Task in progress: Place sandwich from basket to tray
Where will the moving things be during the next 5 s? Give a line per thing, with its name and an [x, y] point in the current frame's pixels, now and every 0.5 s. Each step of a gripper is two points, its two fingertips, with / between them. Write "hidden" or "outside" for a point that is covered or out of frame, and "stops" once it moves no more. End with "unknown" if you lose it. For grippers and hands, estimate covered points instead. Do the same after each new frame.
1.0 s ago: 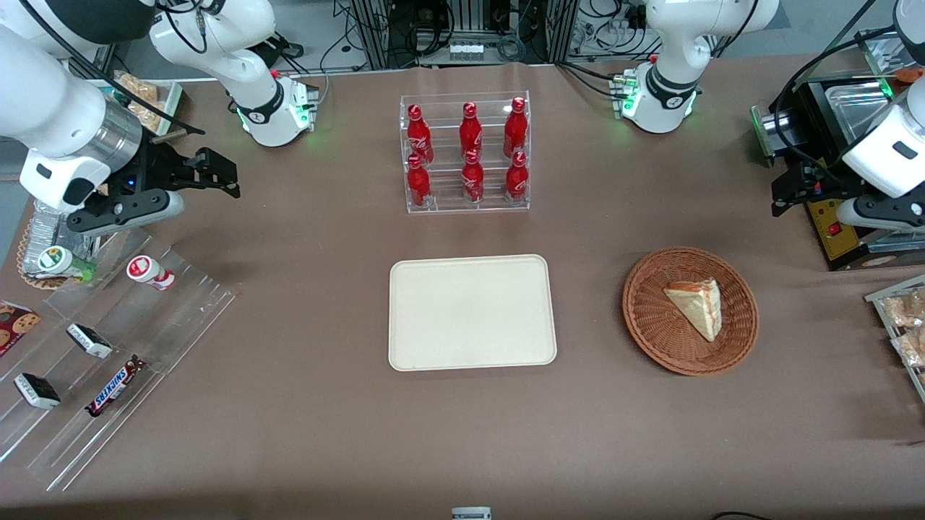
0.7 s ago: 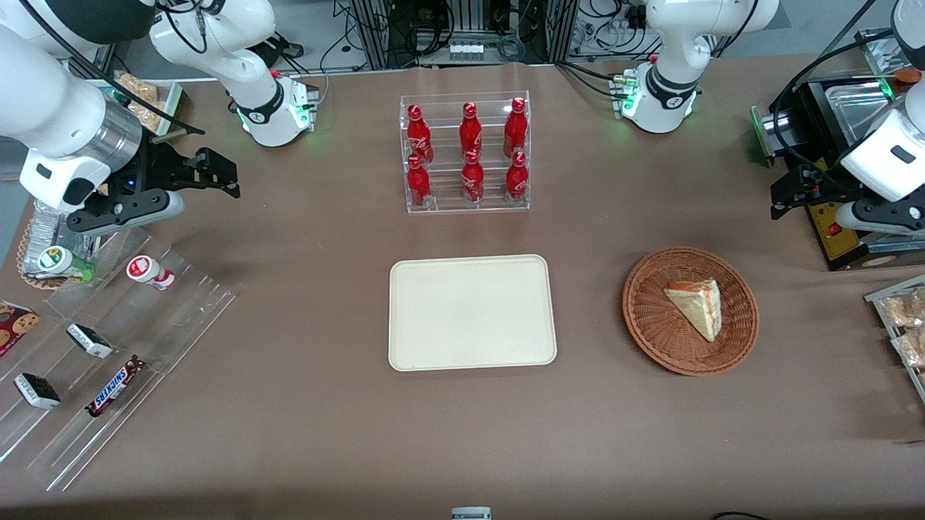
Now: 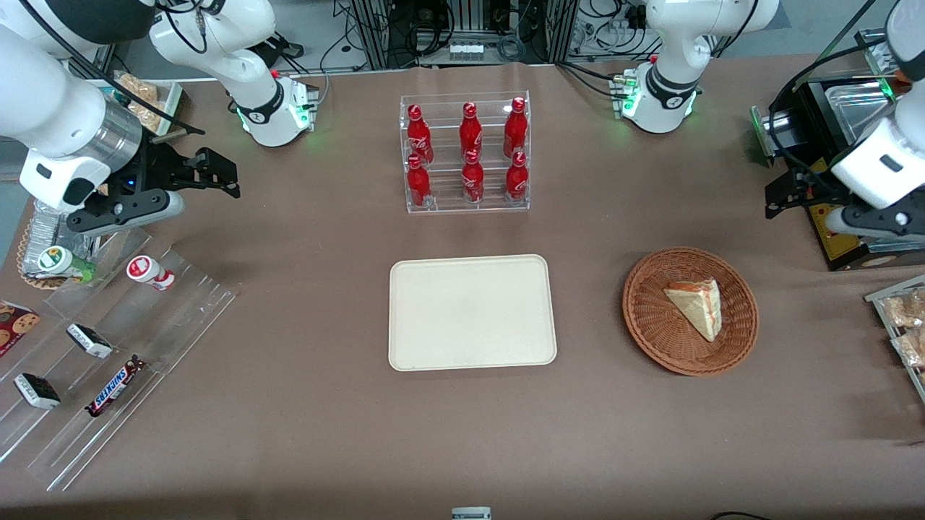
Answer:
triangular sandwich: [698, 306] [698, 306] [698, 306] [698, 306] [692, 310] [590, 327] [499, 322] [468, 318] stops
gripper: [769, 214]/[830, 221] [721, 273]/[770, 278] [696, 290]/[735, 281] [695, 310]/[716, 287] [696, 305]/[702, 300] [589, 317]/[596, 314] [493, 309]/[499, 308] [466, 306]/[472, 305] [450, 309]/[482, 305] [506, 290]/[555, 281] [662, 291]/[714, 280]

